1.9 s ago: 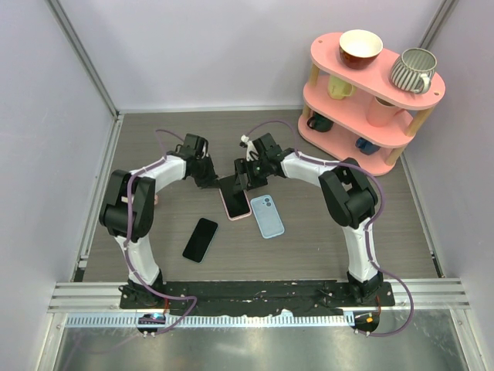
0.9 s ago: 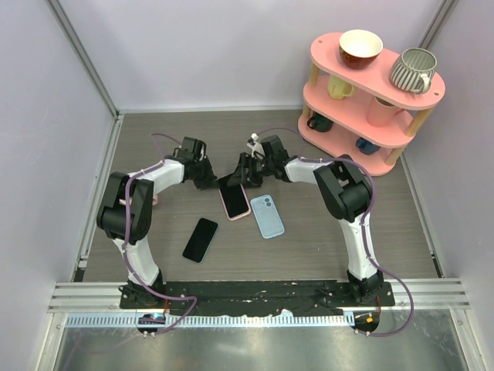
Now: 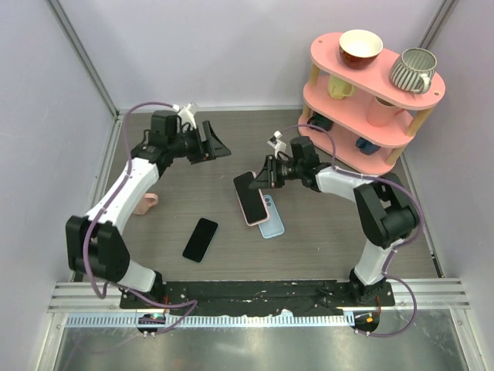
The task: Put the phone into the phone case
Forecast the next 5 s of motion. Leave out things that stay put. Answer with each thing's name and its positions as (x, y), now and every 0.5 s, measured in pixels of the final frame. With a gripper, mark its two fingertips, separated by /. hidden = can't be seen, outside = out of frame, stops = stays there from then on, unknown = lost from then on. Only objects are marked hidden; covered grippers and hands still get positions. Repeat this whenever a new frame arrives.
phone in pink case: (251, 199) (251, 198) (252, 198) (255, 196) (257, 196) (256, 191) (254, 187) (251, 179) (247, 178) (238, 181) (236, 184)
robot's left gripper: (217, 157)/(231, 153) (232, 169)/(238, 169) (244, 175)/(245, 174) (249, 175)/(250, 174) (253, 176)/(254, 175) (244, 176)/(247, 175) (242, 175)/(243, 174) (227, 178)/(236, 176) (213, 172)/(227, 174) (226, 179)/(234, 179) (233, 183)/(234, 183)
robot's right gripper: (249, 188)/(251, 188) (251, 187)/(251, 186) (250, 185)/(251, 183) (252, 183)/(252, 182) (250, 181)/(250, 181) (248, 175)/(247, 176) (246, 168)/(245, 169) (244, 162)/(244, 161) (243, 165)/(244, 165) (231, 164)/(232, 163) (228, 169)/(230, 167)

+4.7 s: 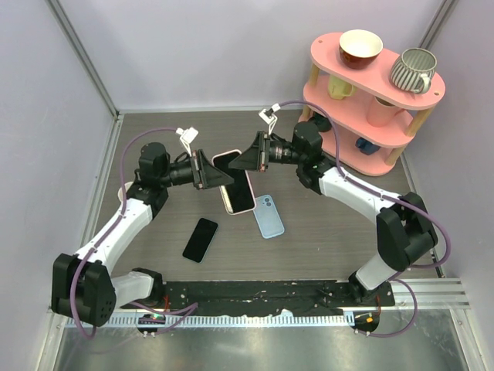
phone in pink case: (234, 182) (238, 185) (237, 186) (237, 187) (245, 188) (282, 185) (295, 193) (302, 198) stops
robot's left gripper: (231, 179)/(233, 179) (234, 182)/(234, 182) (234, 183)/(234, 183) (234, 183)/(234, 183) (230, 185)/(234, 184) (213, 194)/(229, 191) (202, 208)/(223, 203) (193, 214)/(216, 209) (195, 220)/(221, 224) (195, 217)/(218, 227) (197, 224)/(219, 236)
robot's right gripper: (230, 164)/(230, 164) (236, 182)/(238, 177) (248, 200)/(248, 200) (243, 188)/(246, 185) (245, 185)/(246, 184) (290, 183)/(292, 183) (300, 190)/(303, 190) (302, 195)/(310, 196) (300, 193)/(321, 196) (303, 174)/(326, 176) (302, 174)/(324, 175)

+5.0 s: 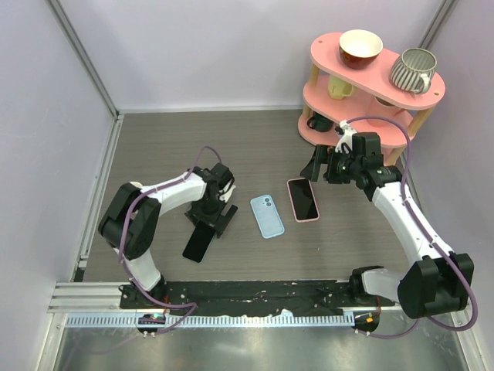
black phone: (201, 240) (203, 242) (223, 237) (233, 234) (240, 230) (249, 222) (265, 213) (265, 216) (266, 218) (272, 220) (274, 221)
robot's left gripper: (197, 225)/(219, 236) (202, 227)/(219, 235) (219, 225)/(237, 226) (228, 223)/(245, 221) (231, 221)/(246, 217) (222, 180)/(245, 176) (222, 190)/(240, 186) (236, 201)/(251, 198) (244, 214)/(255, 211) stops
robot's right gripper: (302, 174)/(324, 175) (301, 175)/(322, 177) (251, 223)/(267, 220) (237, 243)/(251, 242) (241, 236)/(242, 236) (258, 219)/(260, 219) (272, 215)/(274, 215) (269, 219)/(271, 219) (267, 220)/(272, 220) (273, 223)/(284, 224) (280, 225)/(292, 224)

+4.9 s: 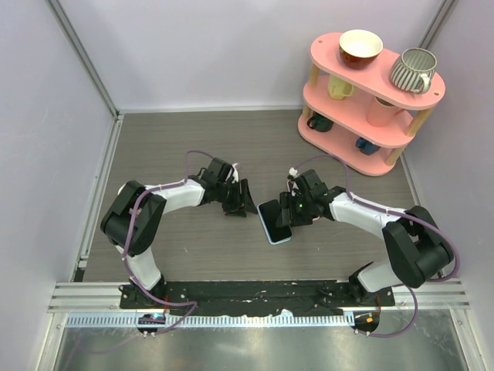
black phone: (274, 221) (275, 221) (267, 223) (266, 223) (263, 223) (262, 223) (257, 220) (256, 220) (257, 220) (258, 223) (260, 225)
light blue phone case: (274, 222) (275, 222) (267, 223) (266, 223) (263, 223) (262, 223) (257, 220) (256, 220) (257, 220) (258, 223) (260, 225)
robot's left gripper: (246, 215)/(257, 211) (252, 217)/(262, 214) (255, 216)/(263, 213) (254, 215)/(262, 213) (253, 215)/(261, 213) (252, 214)/(259, 212) (246, 216)/(255, 213) (240, 218)/(250, 215) (241, 218)/(248, 216) (247, 223)/(249, 222) (248, 227)/(251, 225)
robot's right gripper: (277, 225)/(291, 225) (286, 209)/(290, 209) (279, 218)/(283, 218) (281, 217)/(287, 217) (275, 225)/(276, 225) (272, 226)/(274, 226) (268, 226)/(270, 226) (266, 218)/(277, 220) (261, 209)/(276, 212) (254, 209)/(266, 211) (255, 221)/(265, 224)

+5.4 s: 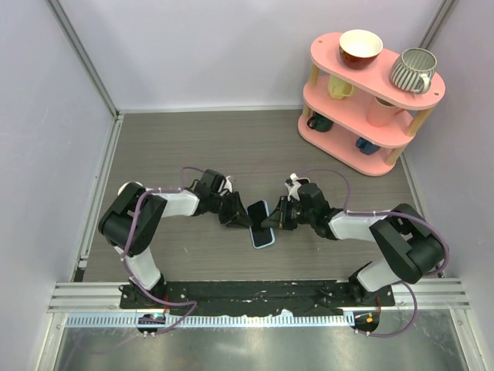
black phone: (261, 224) (259, 226) (259, 227) (259, 228) (259, 213) (258, 195) (257, 193) (256, 197) (257, 199) stops
light blue phone case: (261, 224) (259, 226) (259, 227) (259, 228) (259, 213) (258, 195) (257, 193) (256, 197) (257, 199) stops
robot's left gripper: (248, 225)/(252, 223) (237, 176)/(247, 184) (249, 212)/(252, 216) (253, 214)/(255, 217) (240, 193)/(246, 198) (247, 200)/(253, 201) (260, 206)/(260, 206) (259, 210)/(260, 210) (260, 212)/(260, 212) (261, 211)/(262, 211) (249, 201)/(256, 198)
robot's right gripper: (264, 225)/(265, 225) (263, 231)/(265, 230) (263, 227)/(264, 226) (264, 232)/(265, 230) (264, 215)/(265, 214) (261, 196)/(262, 195) (262, 190)/(264, 191) (267, 174)/(267, 174) (267, 176)/(268, 177) stops

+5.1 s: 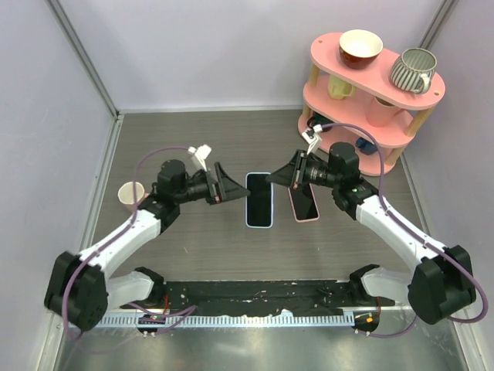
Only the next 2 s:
black phone: (259, 200) (262, 213) (265, 207) (270, 204) (270, 204)
light blue phone case: (259, 200) (262, 213) (265, 207) (270, 204) (270, 204)
robot's left gripper: (239, 195)/(249, 192) (212, 196)/(232, 195) (209, 196)/(229, 198) (208, 193)/(229, 196) (203, 177)/(223, 181)
robot's right gripper: (268, 178)/(269, 178) (267, 195)/(269, 195) (267, 187)/(269, 188) (270, 176)/(290, 181) (296, 160)/(321, 161)

